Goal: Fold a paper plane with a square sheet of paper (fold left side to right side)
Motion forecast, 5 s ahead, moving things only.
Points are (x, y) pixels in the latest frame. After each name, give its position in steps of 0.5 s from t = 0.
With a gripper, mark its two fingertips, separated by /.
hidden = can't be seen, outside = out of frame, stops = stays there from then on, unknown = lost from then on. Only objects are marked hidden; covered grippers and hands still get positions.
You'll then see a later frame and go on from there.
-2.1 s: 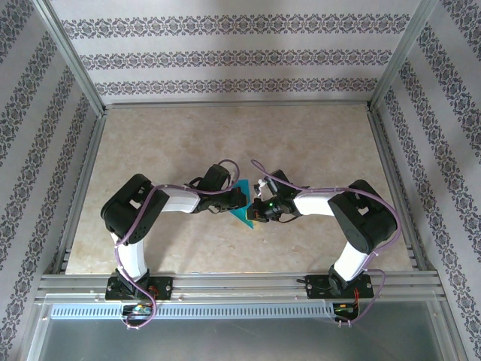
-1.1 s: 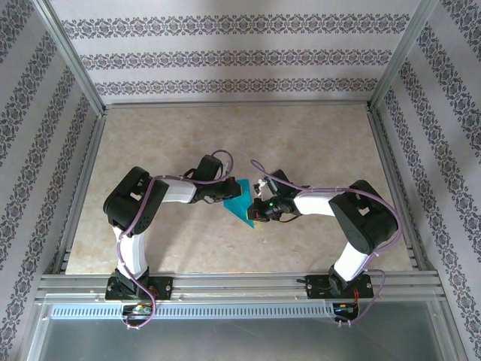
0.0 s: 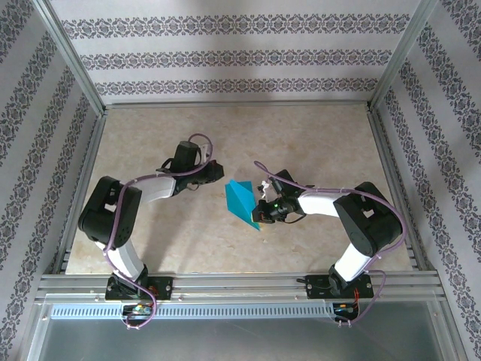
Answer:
robot's left gripper: (224, 172)/(224, 172) (242, 192)/(243, 192) (242, 192)/(242, 192) (242, 192)/(242, 192) (242, 192)/(242, 192) (242, 192)/(242, 192) (242, 192)/(242, 192) (243, 192)/(243, 192) (237, 180)/(243, 179) (223, 190)/(230, 189) (221, 187)/(229, 185)
robot's right gripper: (253, 220)/(253, 220) (253, 220)/(254, 220) (254, 219)/(254, 219) (245, 207)/(245, 207) (245, 210)/(246, 210) (249, 216)/(249, 216) (255, 226)/(256, 226) (267, 228)/(269, 229) (258, 202)/(267, 203) (249, 202)/(256, 202) (251, 198)/(252, 198)

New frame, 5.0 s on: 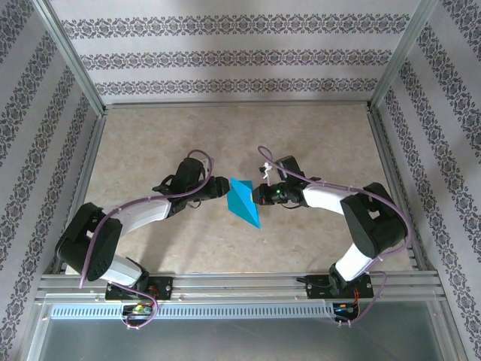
blue folded paper: (243, 201) (242, 175) (241, 149) (240, 148) (242, 147) (243, 148) (245, 152) (247, 156) (247, 176) (248, 190) (248, 193)
robot's left gripper: (222, 187)/(229, 185) (215, 166)/(224, 164) (235, 149)/(239, 149) (240, 151)/(241, 151) (238, 149)/(238, 149) (243, 151)/(243, 152) (245, 154)/(245, 154) (225, 153)/(232, 155) (179, 162)/(191, 161) (166, 167)/(181, 164) (169, 169)/(188, 166)
robot's right gripper: (251, 198)/(252, 198) (260, 164)/(260, 164) (255, 153)/(255, 153) (251, 154)/(251, 154) (264, 153)/(267, 152) (251, 170)/(256, 168) (249, 163)/(251, 162) (254, 166)/(254, 166) (256, 182)/(257, 182) (253, 197)/(254, 195) (242, 214)/(251, 200)

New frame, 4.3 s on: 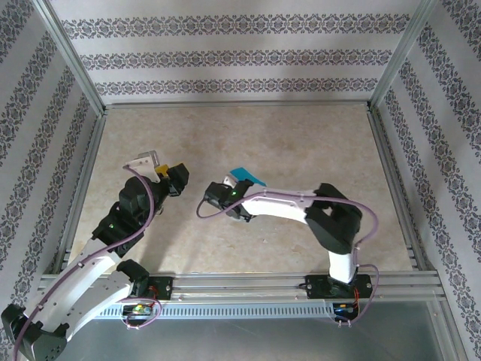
blue folded paper: (247, 190) (248, 192) (249, 194) (250, 196) (250, 196) (248, 185) (248, 187) (250, 197) (250, 201) (254, 206) (257, 206)
robot's left gripper: (168, 166)/(183, 164) (165, 167)/(182, 164) (184, 174)/(204, 172) (211, 187)/(227, 181) (233, 195)/(242, 190) (240, 183)/(241, 183) (239, 179)/(239, 179) (240, 189)/(240, 189) (241, 192)/(241, 192) (223, 195)/(232, 196) (252, 215)/(262, 224)
robot's right gripper: (256, 190)/(256, 190) (246, 213)/(251, 202) (248, 201)/(264, 189) (275, 183)/(296, 187) (288, 175)/(303, 185) (285, 179)/(299, 188) (264, 185)/(272, 188) (255, 185)/(258, 186) (253, 185)/(255, 185) (257, 191)/(257, 191) (267, 191)/(267, 191)

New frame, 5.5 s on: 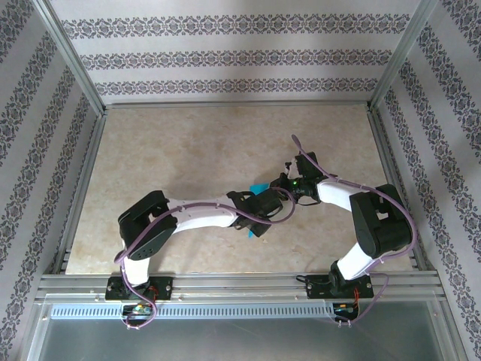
blue folded paper: (259, 206) (259, 203) (260, 206) (262, 205) (266, 202) (270, 200) stops
robot's left gripper: (256, 218)/(263, 226) (257, 219)/(258, 221) (254, 224)/(255, 224) (261, 220)/(261, 220) (270, 213)/(270, 213) (270, 213)/(270, 213) (270, 213)/(270, 213) (270, 213)/(271, 213) (270, 214)/(271, 214) (270, 214)/(271, 214) (264, 213)/(268, 211)
robot's right gripper: (268, 192)/(268, 192) (269, 191)/(269, 192) (289, 180)/(297, 185) (288, 191)/(296, 196) (277, 193)/(283, 196) (273, 194)/(280, 198) (272, 195)/(279, 199) (271, 197)/(278, 201) stops

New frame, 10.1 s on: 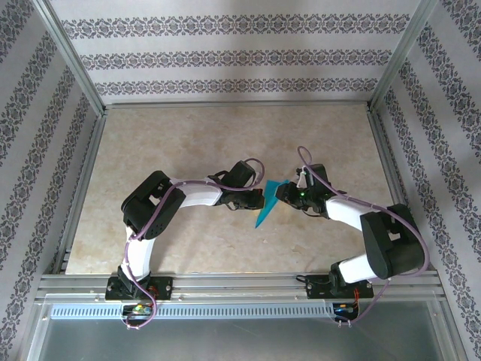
robot's left gripper: (262, 206)/(263, 206) (263, 206)/(263, 206) (263, 206)/(263, 206) (263, 206)/(263, 206) (263, 206)/(263, 206) (264, 195)/(266, 195) (266, 210)/(267, 210) (266, 214)/(267, 214) (265, 221)/(265, 221) stops
robot's right gripper: (277, 193)/(283, 197) (275, 192)/(276, 192) (273, 196)/(273, 196) (274, 197)/(274, 197) (273, 199)/(274, 199) (273, 199)/(273, 199) (272, 199)/(273, 199) (272, 199)/(272, 199) (272, 199)/(272, 199) (271, 199)/(271, 199) (274, 192)/(274, 192)

